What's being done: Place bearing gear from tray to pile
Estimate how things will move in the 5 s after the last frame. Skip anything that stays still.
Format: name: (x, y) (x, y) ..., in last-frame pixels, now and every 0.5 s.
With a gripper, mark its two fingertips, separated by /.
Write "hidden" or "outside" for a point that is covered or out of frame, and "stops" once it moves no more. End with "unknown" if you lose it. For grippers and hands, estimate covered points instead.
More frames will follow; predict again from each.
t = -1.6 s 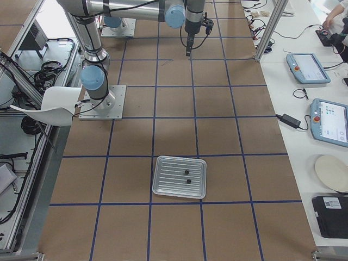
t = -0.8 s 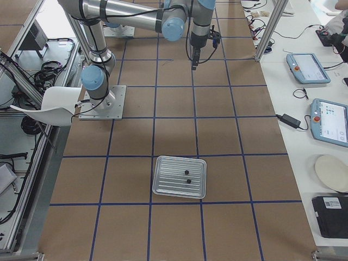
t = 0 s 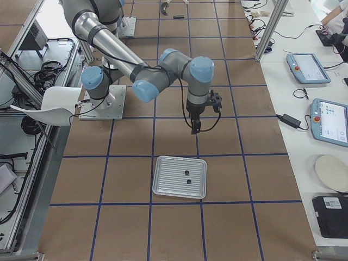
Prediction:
small black bearing gear: (186, 172) (186, 172) (186, 172) (186, 172) (186, 172) (186, 172) (186, 172) (186, 172) (186, 172) (188, 163) (190, 123)
robot's right gripper: (192, 119)/(194, 135) (190, 155)/(195, 172) (190, 162)/(194, 179) (190, 164)/(194, 180) (189, 163)/(192, 180) (189, 165)/(190, 180) (189, 166)/(189, 179) (189, 167)/(189, 177) (188, 169)/(188, 175) (186, 164)/(186, 168) (194, 117)/(194, 121)

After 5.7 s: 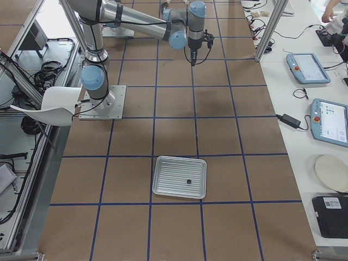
small black bearing gear: (193, 65) (186, 58) (179, 52) hidden hidden hidden (178, 55) stops
robot's left gripper: outside outside outside outside (175, 1)/(175, 8) (179, 18)/(178, 25) (180, 34)/(178, 42) (181, 44)/(177, 51) (181, 49)/(177, 57) (180, 52)/(177, 58) (179, 55)/(178, 57)
robot's right gripper: (193, 63)/(193, 66) (184, 50)/(184, 53) (178, 49)/(178, 53) (184, 46)/(185, 54) (199, 62)/(201, 72) (206, 98)/(209, 111) (194, 139)/(197, 155) (183, 160)/(185, 177) (183, 168)/(185, 184) (185, 171)/(187, 187) (187, 173)/(189, 186)

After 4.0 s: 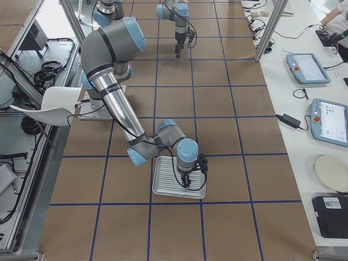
small black bearing gear: (178, 55) (178, 54) (179, 53) (182, 48) (192, 29) (190, 14) (184, 7) (181, 10) hidden hidden hidden
small black bearing gear: (189, 181) hidden hidden hidden hidden (207, 152) (210, 125) (199, 88) (191, 73) (183, 58) (180, 54)
robot's left gripper: (181, 49)/(177, 56) (181, 52)/(177, 58) (179, 55)/(178, 57) (182, 49)/(180, 52) (192, 29)/(191, 31) (191, 11)/(191, 13) (183, 7)/(183, 9) (178, 10)/(178, 12) (177, 11)/(176, 13) (176, 10)/(175, 13) (180, 4)/(178, 9)
robot's right gripper: (183, 168)/(185, 184) (185, 171)/(187, 186) (187, 173)/(189, 186) (189, 175)/(191, 183) (190, 177)/(191, 181) (195, 168)/(196, 172) (207, 123)/(208, 127) (197, 84)/(198, 87) (184, 59)/(184, 62) (181, 51)/(181, 54) (182, 50)/(182, 55)

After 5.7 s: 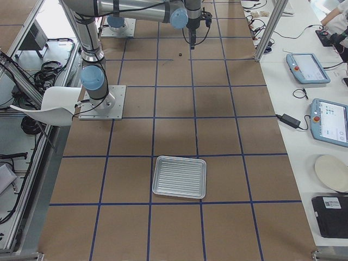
robot's left gripper: (187, 6)/(185, 12) (185, 23)/(183, 30) (182, 37)/(179, 44) (182, 45)/(179, 52) (182, 49)/(179, 55) (181, 52)/(178, 57) (180, 54)/(179, 56) (186, 42)/(185, 44) (190, 23)/(190, 25) (185, 9)/(185, 10) (178, 6)/(178, 7)
robot's right gripper: (192, 39)/(192, 49) (185, 29)/(187, 39) (188, 33)/(190, 43) (192, 37)/(194, 47) stops

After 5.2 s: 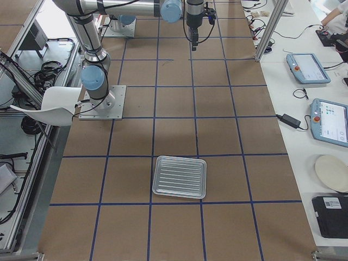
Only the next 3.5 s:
robot's left gripper: (177, 7)/(176, 8) (175, 8)/(175, 9) (175, 8)/(174, 9) (174, 7)/(174, 10) (178, 1)/(176, 5) outside outside outside
robot's right gripper: (192, 40)/(194, 50) (192, 40)/(194, 50) (192, 40)/(194, 50) (192, 40)/(194, 50) (193, 40)/(194, 50) (193, 40)/(194, 50) (191, 33)/(193, 44) (189, 33)/(191, 44)

